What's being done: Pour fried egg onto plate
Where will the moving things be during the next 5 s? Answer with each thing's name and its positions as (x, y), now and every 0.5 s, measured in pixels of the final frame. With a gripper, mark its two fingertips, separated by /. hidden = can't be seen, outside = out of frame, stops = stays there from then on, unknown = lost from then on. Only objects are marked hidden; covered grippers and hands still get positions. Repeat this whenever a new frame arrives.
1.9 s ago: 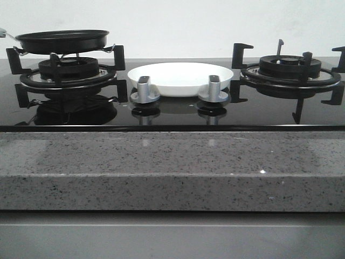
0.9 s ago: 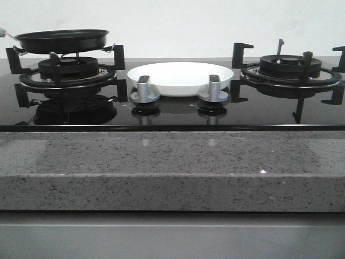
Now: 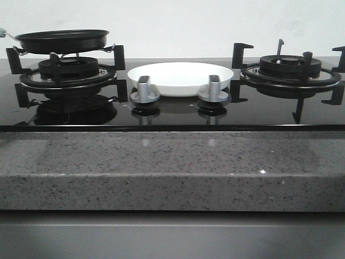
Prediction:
white plate: (181, 79) (181, 79) (181, 79) (181, 79) (181, 79) (181, 79) (181, 79) (178, 72) (174, 46) (167, 31) (180, 54)
robot's right gripper: outside outside outside outside (237, 45)/(247, 44) (227, 70)/(239, 70) (223, 72)/(235, 72) (223, 67)/(225, 67) (222, 28)/(223, 29) (216, 18)/(217, 18) (239, 38)/(240, 38)

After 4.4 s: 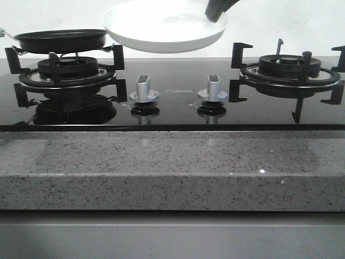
white plate: (164, 25) (179, 54) (186, 52) stops
robot's right gripper: (216, 14)/(218, 14) (233, 37)/(235, 37) (243, 33)/(244, 33) stops

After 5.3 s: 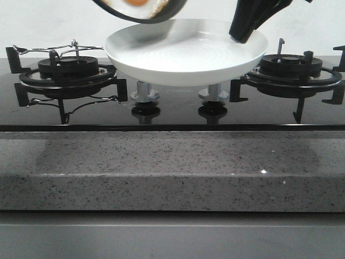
white plate: (186, 52) (187, 60) (188, 57) stops
small black frying pan: (139, 3) hidden hidden hidden (58, 12) (58, 39) (61, 41) stops
fried egg: (136, 3) (183, 42) (194, 52) stops

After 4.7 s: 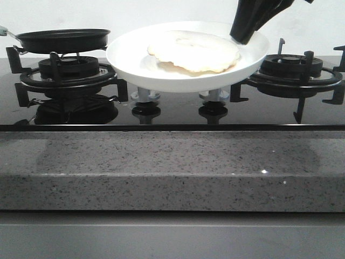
white plate: (188, 57) (188, 57) (188, 57) (187, 58) (186, 62) (186, 77) stops
fried egg: (194, 51) (194, 51) (194, 51) (191, 55) (188, 60) (186, 73) stops
robot's right gripper: (243, 35)/(244, 35) (243, 35)/(244, 35) (243, 35)/(244, 35) (245, 19)/(247, 20) (235, 53)/(236, 53) (233, 60)/(241, 62) (233, 37)/(243, 39) (254, 13)/(254, 13) outside outside outside

